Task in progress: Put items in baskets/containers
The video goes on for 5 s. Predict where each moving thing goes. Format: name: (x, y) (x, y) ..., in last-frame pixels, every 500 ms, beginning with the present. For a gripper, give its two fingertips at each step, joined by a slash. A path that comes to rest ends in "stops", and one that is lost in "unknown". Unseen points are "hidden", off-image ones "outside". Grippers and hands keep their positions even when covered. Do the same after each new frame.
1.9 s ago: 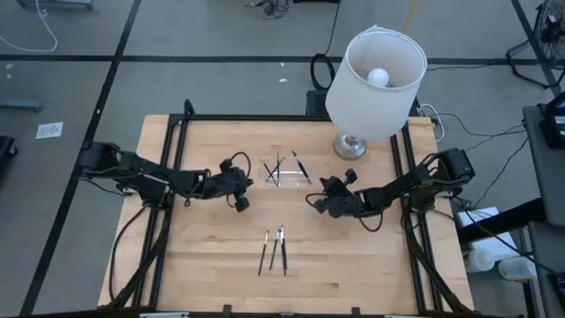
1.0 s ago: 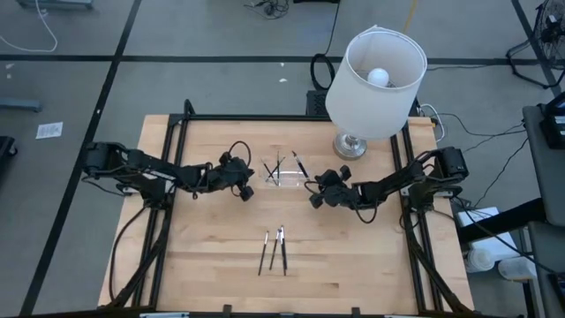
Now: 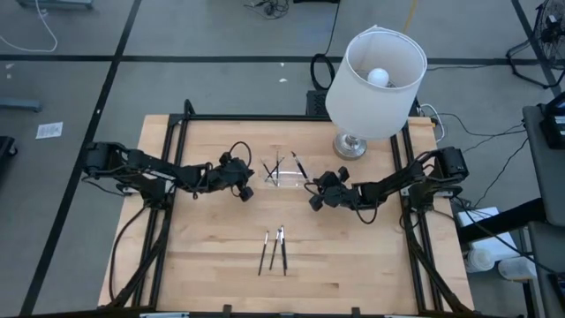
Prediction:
black makeup brush: (284, 248) (284, 248) (284, 248) (284, 248) (284, 248) (284, 248) (286, 248) (295, 244) (307, 243) (314, 237) (316, 230)
robot's left gripper: (252, 171)/(253, 173) (251, 177)/(251, 179) (250, 182)/(250, 184) (250, 214)/(249, 217) (222, 201)/(221, 204) stops
robot's right gripper: (312, 179)/(312, 179) (316, 183)/(316, 183) (307, 215)/(307, 215) (288, 255)/(288, 255) (289, 257)/(289, 257) (283, 255)/(283, 255) (281, 252)/(281, 252) (281, 251)/(281, 251) (290, 247)/(290, 247) (304, 244)/(311, 236) (312, 239)/(320, 232)

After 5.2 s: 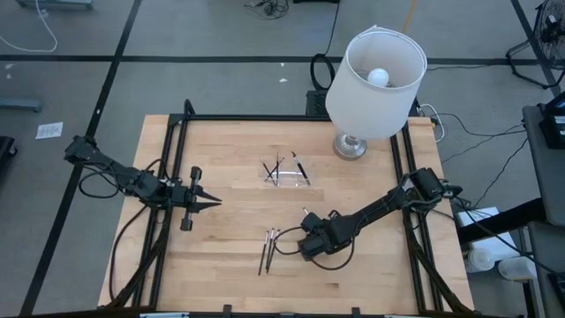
black makeup brush: (318, 227) (305, 221) (292, 211) (293, 184) (303, 166) stops
robot's left gripper: (222, 201)/(221, 204) (222, 201)/(221, 204) (222, 201)/(221, 204) (229, 202)/(229, 204) (233, 198)/(233, 201) stops
robot's right gripper: (314, 236)/(319, 231) (319, 226)/(319, 226) (295, 213)/(295, 213) (292, 189)/(292, 189) (303, 165)/(303, 165) (299, 165)/(299, 165) (299, 167)/(299, 167) (298, 168)/(300, 166) (295, 174)/(296, 171) (273, 236)/(273, 236) (266, 251)/(266, 251)

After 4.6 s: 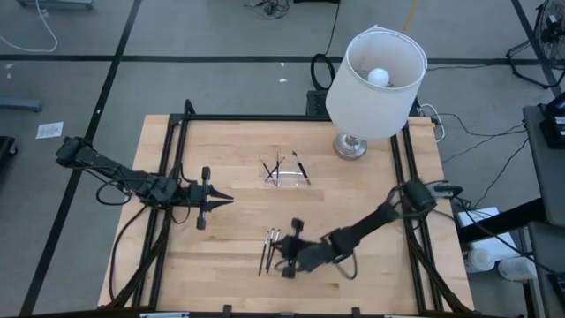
robot's right gripper: (270, 243)/(270, 243) (266, 257)/(266, 257) (269, 255)/(269, 255) (271, 250)/(271, 250) (274, 246)/(274, 246) (271, 229)/(271, 229) (267, 235)/(267, 235) (263, 237)/(263, 237) (265, 252)/(265, 252) (266, 254)/(266, 254) (268, 257)/(268, 257)

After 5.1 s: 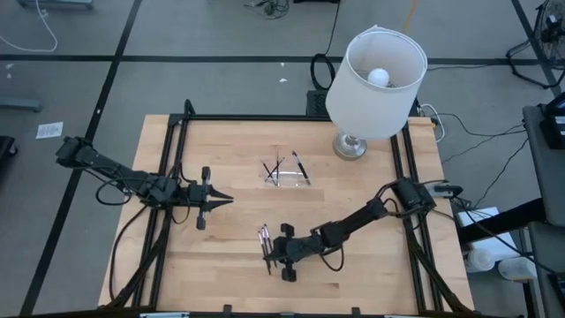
thin black makeup brush: (270, 246) (273, 243) (277, 239) (277, 238) (277, 238) (277, 237) (276, 235) (275, 234) (273, 232) stops
robot's left gripper: (233, 198)/(233, 201) (233, 198)/(233, 201) (233, 199)/(233, 201) (233, 198)/(233, 201) (233, 198)/(233, 201) (233, 198)/(233, 201) (233, 198)/(233, 201) (233, 198)/(233, 201) (232, 204)/(232, 207) (225, 222)/(224, 225) (239, 223)/(236, 232)
robot's right gripper: (268, 257)/(268, 257) (271, 253)/(271, 253) (277, 252)/(277, 252) (272, 243)/(272, 243) (270, 242)/(270, 241) (278, 241)/(282, 230) (286, 237)/(288, 231) (286, 235)/(286, 235) (272, 232)/(272, 232) (273, 234)/(273, 234) (278, 234)/(278, 234)

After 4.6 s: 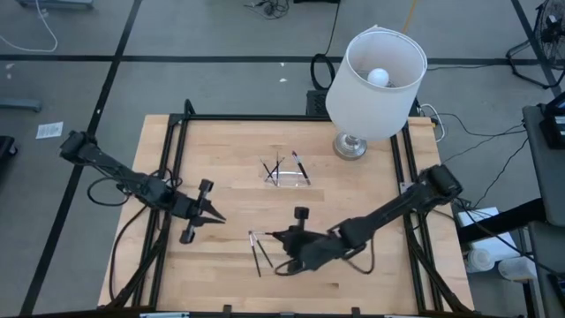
thin black makeup brush: (273, 234) (269, 232) (266, 230) (263, 228) (263, 226) (261, 225) (253, 226) (245, 219) (243, 196) (256, 171) (272, 167)
robot's left gripper: (226, 220)/(225, 223) (242, 220)/(239, 233) (251, 220)/(245, 240) (249, 224)/(245, 237) (248, 224)/(245, 235) (251, 220)/(248, 228) (250, 226)/(250, 227) (247, 221)/(247, 221) (246, 202)/(246, 203) (258, 170)/(258, 170) (279, 165)/(279, 165)
robot's right gripper: (274, 234)/(274, 234) (277, 232)/(277, 232) (260, 230)/(260, 230) (258, 226)/(258, 226) (258, 223)/(258, 223) (258, 223)/(258, 223) (258, 223)/(258, 223) (263, 229)/(264, 223) (282, 234)/(282, 232) (293, 228)/(293, 228) (304, 221)/(304, 221)

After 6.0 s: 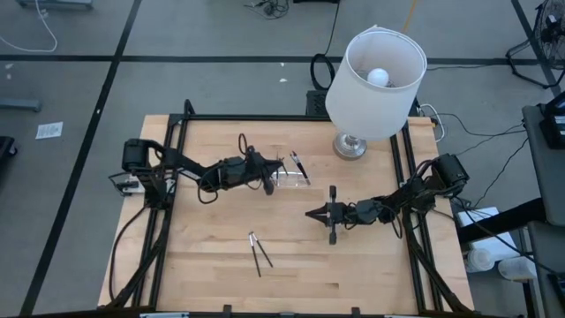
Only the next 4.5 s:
short black makeup brush: (262, 250) (262, 250) (262, 250) (263, 250) (264, 249) (266, 248) (270, 245) (273, 242) stops
robot's left gripper: (281, 163)/(282, 163) (278, 161)/(280, 166) (257, 192)/(257, 200) (244, 216)/(243, 224) (240, 224)/(238, 232) stops
robot's right gripper: (305, 214)/(305, 214) (305, 214)/(305, 214) (303, 223)/(303, 223) (266, 259)/(266, 259) (258, 266)/(258, 266) (263, 259)/(263, 259) (267, 261)/(267, 261) (273, 260)/(273, 260) (284, 255)/(284, 255) (273, 248)/(273, 247)

